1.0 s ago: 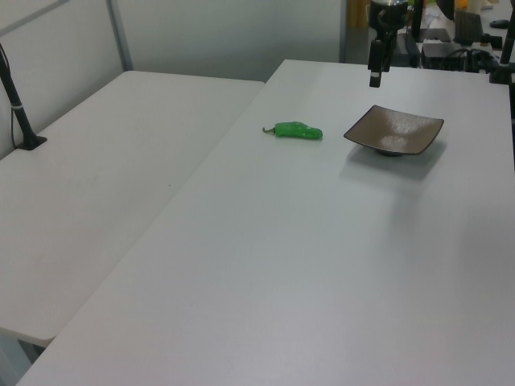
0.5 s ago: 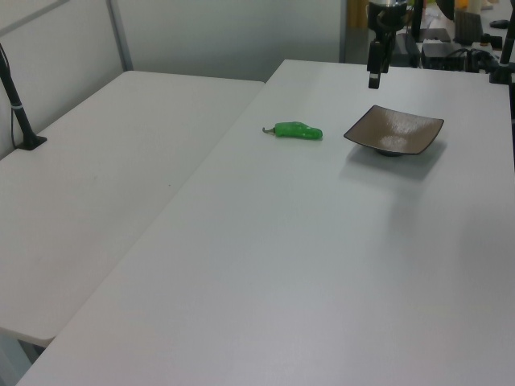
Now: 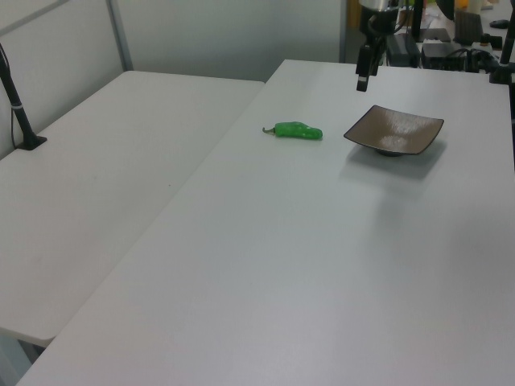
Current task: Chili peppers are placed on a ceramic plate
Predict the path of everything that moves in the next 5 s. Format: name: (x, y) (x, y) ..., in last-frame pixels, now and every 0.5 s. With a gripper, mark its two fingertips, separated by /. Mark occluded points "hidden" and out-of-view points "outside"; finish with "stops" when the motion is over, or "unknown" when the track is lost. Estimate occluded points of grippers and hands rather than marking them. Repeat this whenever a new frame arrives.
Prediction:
green chili pepper: (296, 130) (296, 130) (296, 130) (296, 130) (296, 130) (296, 130) (295, 129) (292, 124) (308, 108) (340, 97) (371, 104)
gripper: (371, 77)/(361, 91) (346, 79)/(334, 93) (331, 77)/(316, 91) (323, 92)/(307, 106) (311, 104)/(295, 118) (303, 115)/(288, 128) (297, 126)/(288, 133) (293, 125)/(287, 130) (305, 104)/(298, 110) (342, 95)/(336, 101) (369, 101)/(364, 106)

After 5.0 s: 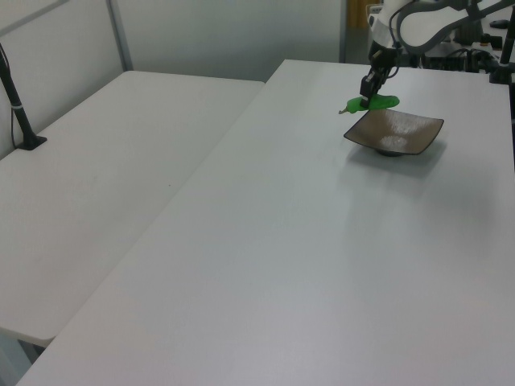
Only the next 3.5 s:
green chili pepper: (371, 104) (384, 112) (385, 129) stops
gripper: (369, 101)/(364, 106) (385, 104)/(379, 111) (391, 99)/(378, 112) (390, 95)/(377, 109) (386, 79)/(375, 93) (369, 90)/(361, 106) (375, 83)/(369, 100) (384, 80)/(377, 96)

